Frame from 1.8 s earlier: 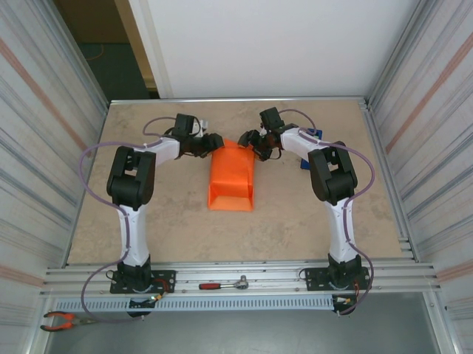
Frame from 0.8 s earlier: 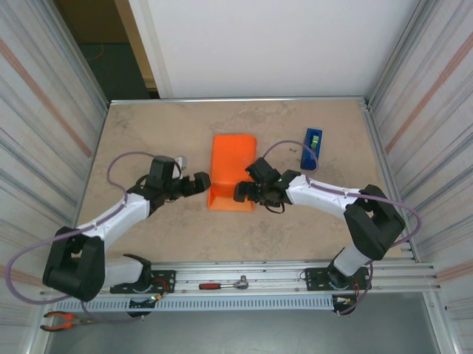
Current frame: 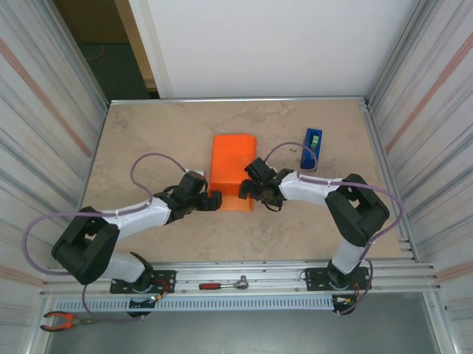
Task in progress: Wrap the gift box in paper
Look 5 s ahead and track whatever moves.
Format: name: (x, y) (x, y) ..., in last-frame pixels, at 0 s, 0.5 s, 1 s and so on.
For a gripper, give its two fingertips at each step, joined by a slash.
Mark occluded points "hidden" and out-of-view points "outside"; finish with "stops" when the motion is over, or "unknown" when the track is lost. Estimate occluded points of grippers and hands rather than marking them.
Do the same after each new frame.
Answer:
robot's left gripper: (193, 196)/(217, 197) (196, 197)/(220, 199) (198, 194)/(222, 196) (206, 189)/(222, 191) (210, 193)/(219, 194) (211, 194)/(218, 196) (212, 195)/(218, 196) (212, 195)/(218, 196) (212, 195)/(218, 196) (212, 189)/(224, 192) (214, 194)/(222, 196)
robot's right gripper: (246, 193)/(270, 198) (245, 195)/(269, 199) (242, 193)/(266, 197) (244, 191)/(267, 196) (243, 197)/(265, 200) (244, 192)/(256, 195) (247, 196)/(254, 197) (246, 198)/(257, 200) (250, 201)/(251, 201) (259, 196)/(259, 196) (253, 200)/(261, 201)

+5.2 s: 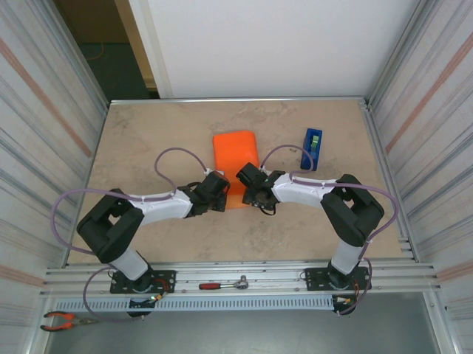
robot's left gripper: (215, 197)/(222, 198) (220, 199)/(220, 199) (206, 191)/(228, 196) (207, 159)/(232, 169) (216, 157)/(234, 176) (219, 160)/(234, 181) (217, 162)/(231, 182) stops
robot's right gripper: (250, 198)/(264, 202) (246, 197)/(267, 202) (249, 190)/(272, 197) (254, 184)/(276, 191) (268, 188)/(288, 198) (269, 187)/(287, 199) (264, 187)/(281, 199) (258, 185)/(273, 195) (258, 188)/(269, 194) (262, 191)/(267, 194) (263, 192)/(263, 192)

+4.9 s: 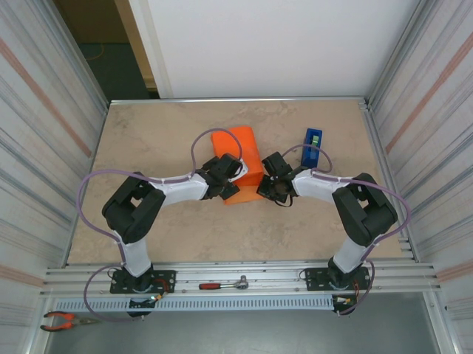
robot's left gripper: (217, 165)/(230, 185) (217, 165)/(230, 185) (217, 165)/(230, 185) (218, 165)/(231, 185) (218, 165)/(231, 185) (218, 166)/(231, 185) (218, 166)/(231, 186) (216, 166)/(229, 186) (217, 166)/(229, 186) (217, 166)/(229, 186) (217, 152)/(236, 169)
robot's right gripper: (263, 193)/(264, 193) (260, 191)/(260, 191) (253, 184)/(253, 185) (244, 183)/(251, 188) (262, 183)/(267, 186) (266, 186)/(266, 187) (271, 182)/(271, 182) (262, 178)/(263, 178) (258, 183)/(258, 183) (252, 186)/(252, 186) (249, 190)/(249, 190)

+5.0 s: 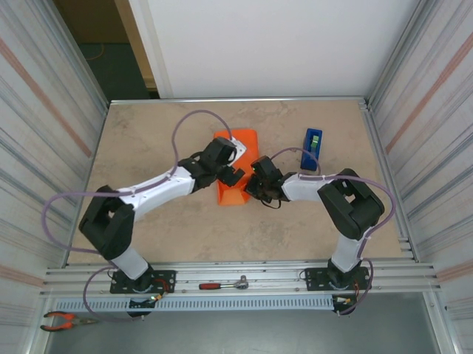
robot's left gripper: (217, 152)/(237, 170) (189, 162)/(213, 168) (198, 168)/(220, 170) (203, 167)/(225, 168) (203, 169)/(224, 169) (205, 173)/(226, 173) (210, 175)/(228, 177) (207, 157)/(226, 157) (212, 168)/(229, 168) (220, 175)/(236, 176) (220, 175)/(236, 176)
robot's right gripper: (249, 190)/(249, 190) (252, 192)/(252, 192) (246, 191)/(246, 192) (256, 193)/(256, 193) (268, 186)/(268, 187) (255, 183)/(256, 183) (252, 188)/(252, 188) (253, 189)/(254, 189) (253, 189)/(253, 189) (256, 186)/(256, 187) (252, 186)/(252, 186)

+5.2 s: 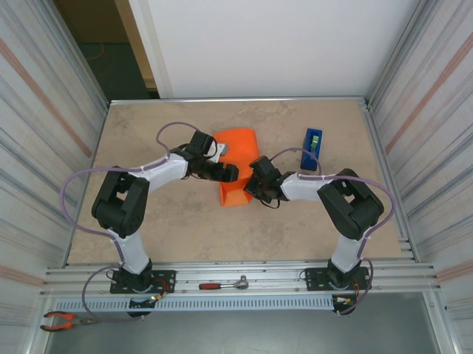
robot's left gripper: (220, 175)/(236, 177) (220, 175)/(236, 177) (219, 174)/(236, 177) (201, 158)/(216, 154) (198, 188)/(206, 183) (199, 191)/(206, 187) (200, 192)/(208, 188) (202, 194)/(210, 190) (204, 194)/(212, 190) (207, 196)/(215, 193) (209, 196)/(217, 194)
robot's right gripper: (250, 189)/(250, 189) (249, 191)/(250, 191) (247, 191)/(247, 191) (239, 193)/(239, 193) (242, 194)/(242, 194) (241, 196)/(241, 196) (239, 195)/(239, 195) (244, 193)/(244, 193) (249, 190)/(250, 190) (243, 190)/(243, 190) (239, 193)/(239, 193)

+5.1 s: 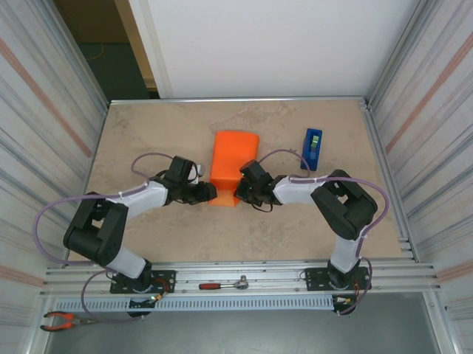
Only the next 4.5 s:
robot's left gripper: (208, 197)/(216, 195) (208, 200)/(213, 199) (210, 197)/(211, 197) (208, 198)/(212, 198) (208, 198)/(211, 198) (212, 196)/(212, 196) (221, 189)/(221, 189) (224, 187)/(231, 184) (225, 188)/(232, 186) (206, 194)/(206, 194)

